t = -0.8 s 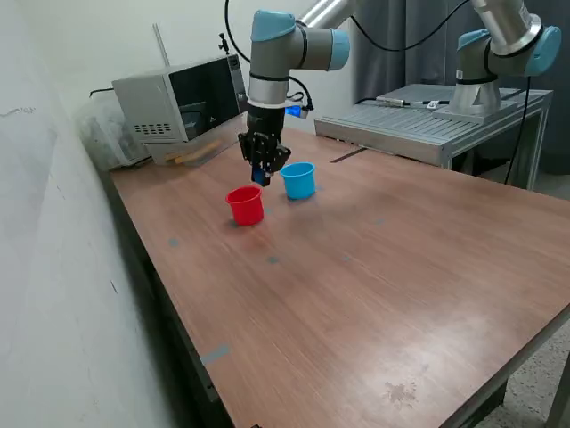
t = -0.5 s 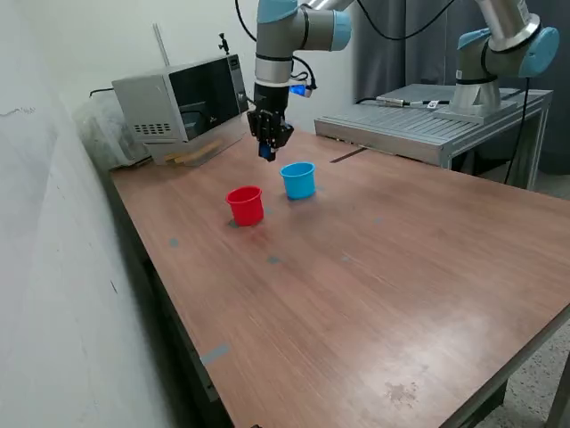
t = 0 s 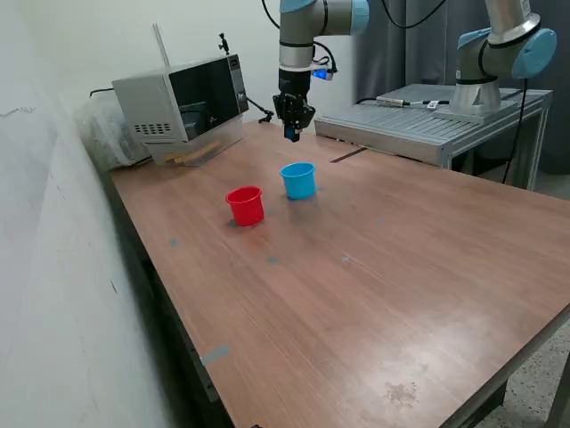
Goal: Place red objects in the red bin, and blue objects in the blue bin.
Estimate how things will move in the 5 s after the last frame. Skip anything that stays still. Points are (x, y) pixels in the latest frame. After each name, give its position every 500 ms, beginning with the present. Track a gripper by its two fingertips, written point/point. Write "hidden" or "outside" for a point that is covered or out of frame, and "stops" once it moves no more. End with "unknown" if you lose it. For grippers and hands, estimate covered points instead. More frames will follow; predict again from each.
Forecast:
small blue block: (291, 133) (308, 136) (309, 137) (310, 137) (305, 139) (297, 141) (291, 142) hidden hidden hidden hidden
gripper: (291, 139)/(291, 139) (309, 142)/(309, 142) (314, 142)/(314, 142) (313, 143)/(313, 143) (303, 146)/(303, 146) (294, 149)/(294, 149) (292, 149)/(292, 149) (280, 139)/(300, 146) (283, 136)/(304, 142) (327, 92)/(354, 97) (371, 62)/(404, 64)

